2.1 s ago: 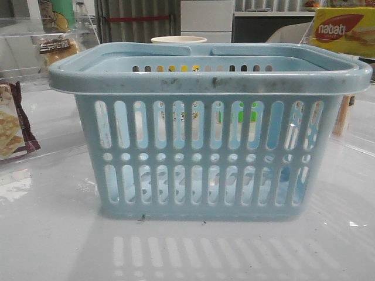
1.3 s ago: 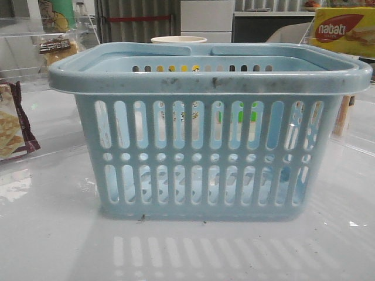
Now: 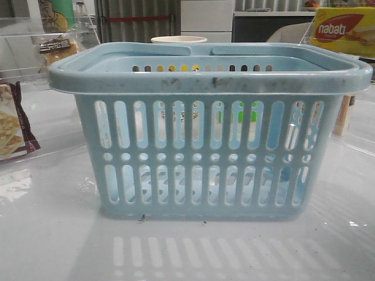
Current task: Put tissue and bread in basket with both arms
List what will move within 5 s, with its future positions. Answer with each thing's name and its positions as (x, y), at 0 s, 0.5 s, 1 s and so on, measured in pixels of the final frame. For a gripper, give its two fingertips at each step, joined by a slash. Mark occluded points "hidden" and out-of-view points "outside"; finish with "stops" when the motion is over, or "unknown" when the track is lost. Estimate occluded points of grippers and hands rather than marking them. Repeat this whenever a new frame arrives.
black tissue pack: hidden hidden hidden hidden hidden hidden hidden (238, 22) (209, 132) (209, 158) (213, 163)
right gripper: outside outside outside outside outside outside outside (232, 14)/(266, 13) (221, 20)/(260, 16) outside outside

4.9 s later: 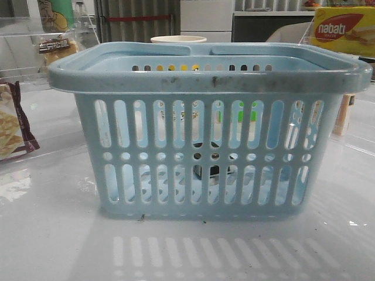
bread in clear wrapper: (59, 53) (59, 53) (59, 53) (59, 52) (67, 28) (104, 9) (165, 29) (195, 122) (189, 159) stops
left gripper: outside (34, 28)/(14, 14) (63, 56)/(40, 45) (62, 55)/(54, 45) (57, 52)/(53, 43) outside (183, 19)/(175, 16) (202, 44)/(174, 37) outside outside outside

